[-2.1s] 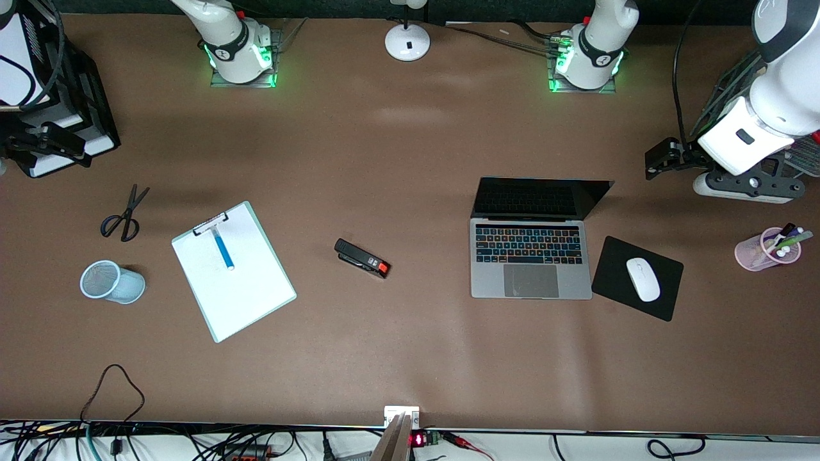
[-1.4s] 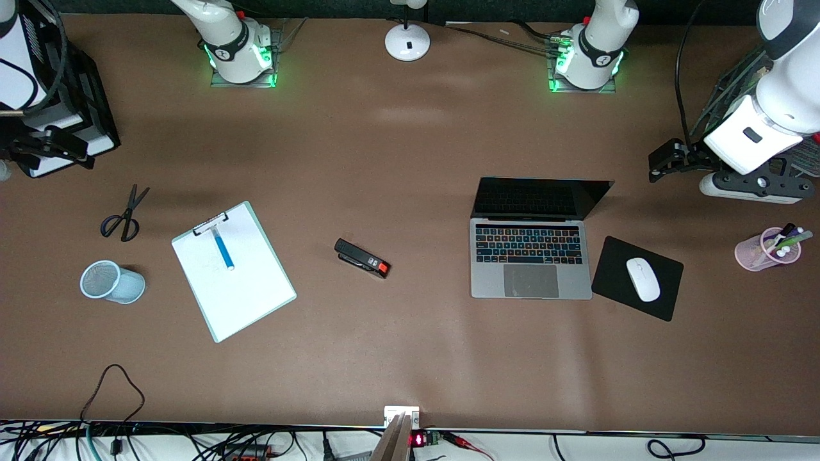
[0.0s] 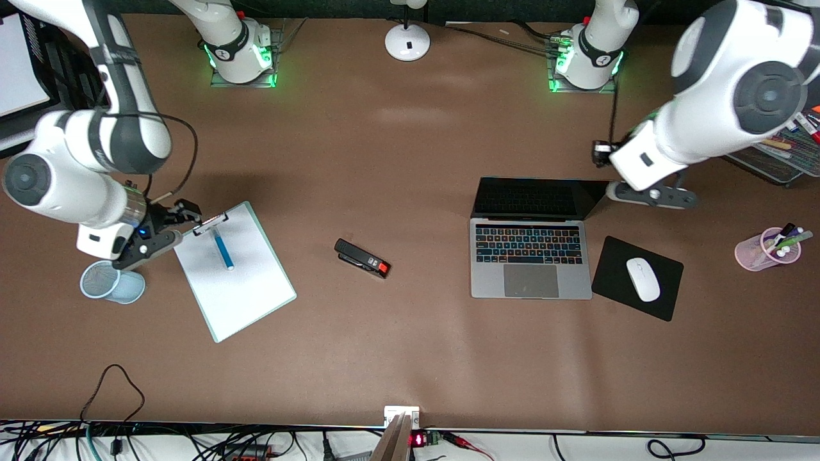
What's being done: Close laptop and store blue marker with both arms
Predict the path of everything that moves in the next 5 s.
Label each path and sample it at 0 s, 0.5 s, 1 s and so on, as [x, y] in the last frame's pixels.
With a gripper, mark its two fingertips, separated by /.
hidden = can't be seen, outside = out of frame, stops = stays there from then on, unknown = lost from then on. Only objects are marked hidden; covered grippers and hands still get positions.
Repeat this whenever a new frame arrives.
blue marker: [222, 246] [222, 246] [222, 246] [222, 246] [222, 246] [222, 246] [222, 246] [218, 248] [208, 254] [192, 259] [152, 251]
silver laptop: [534, 238] [534, 238] [534, 238] [534, 238] [534, 241] [534, 246] [533, 255] stops
robot's left gripper: [597, 162]/[616, 164] [557, 138]/[558, 138] [533, 148]/[533, 148] [536, 166]/[537, 166] [541, 180]/[542, 180] [542, 193]/[543, 193] [548, 213]/[549, 213] [543, 224]/[544, 224] [548, 250]/[549, 250] [542, 262]/[543, 262] [540, 274]/[540, 274]
robot's right gripper: [166, 240]/[198, 223] [196, 257]/[219, 242] [201, 260]/[222, 245] [204, 260]/[224, 246] [210, 264]/[227, 252] [214, 267]/[229, 257] [218, 267]/[231, 258] [225, 265]/[232, 260] [222, 272]/[228, 268] [198, 274]/[204, 269] [160, 256]/[165, 249]

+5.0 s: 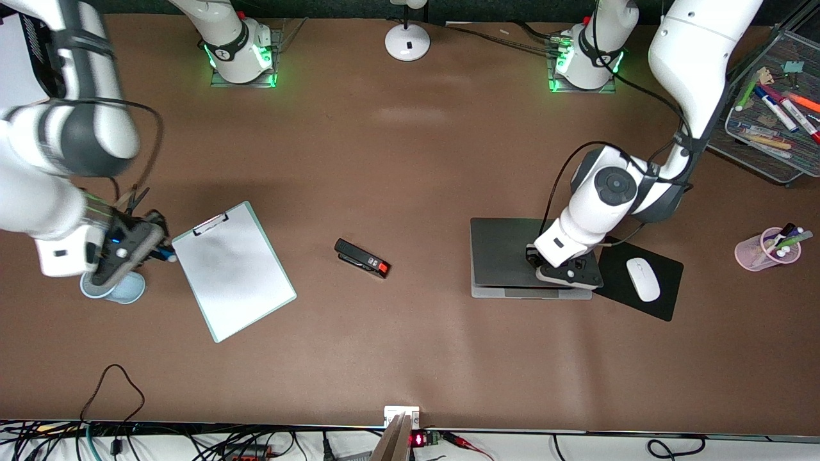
blue marker: [155, 252] [105, 240] [68, 229] [80, 243] [86, 262] [98, 270] [111, 274] [118, 282] stops
robot's left gripper: [540, 273]/[541, 273] [536, 285]/[536, 285] [532, 291]/[532, 291] [545, 283]/[545, 283] [567, 229]/[580, 232] [559, 190]/[605, 197] [620, 176]/[671, 188] [670, 148]/[722, 157] [671, 148]/[723, 153] [672, 152]/[724, 156] [678, 151]/[730, 154]
robot's right gripper: [162, 257]/[168, 250] [114, 248]/[118, 241] [74, 231]/[78, 223] [89, 243]/[92, 236] [91, 262]/[95, 255] [103, 268]/[106, 261] [97, 274]/[107, 257] [82, 282]/[100, 245] [70, 277]/[91, 244] [68, 259]/[101, 236] [80, 242]/[121, 229]

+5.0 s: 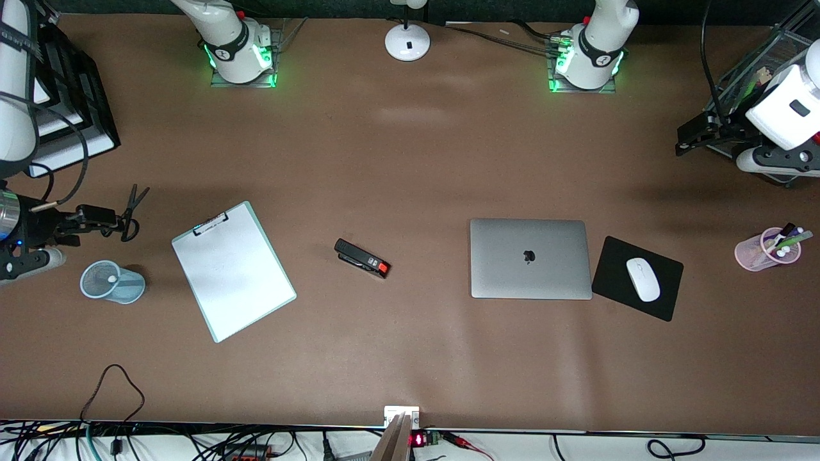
robot's right gripper: [80, 240]/[121, 227] [69, 206]/[114, 199] [58, 166]/[105, 162] [61, 150]/[111, 147] [48, 165]/[98, 165] [38, 168]/[89, 168] [45, 165]/[95, 165] [47, 165]/[97, 164] [47, 165]/[97, 164] [46, 167]/[96, 166] [45, 172]/[95, 172]

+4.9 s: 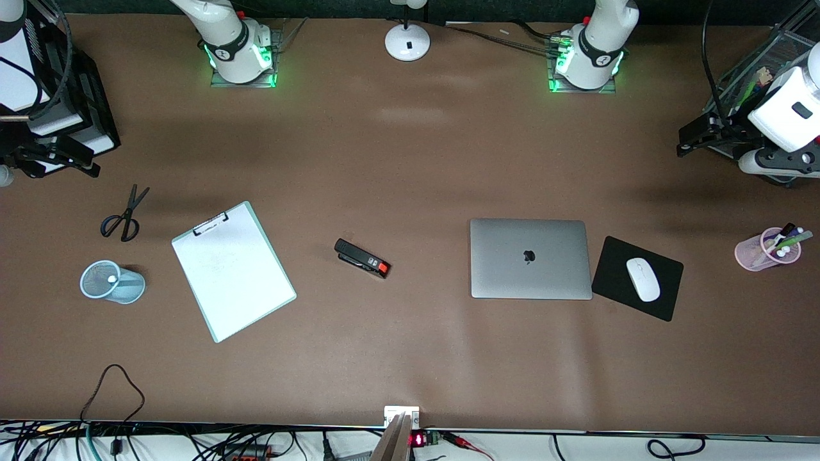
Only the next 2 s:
robot's right gripper: [45, 173]/[95, 173] [48, 165]/[98, 165] [52, 158]/[102, 158] stops

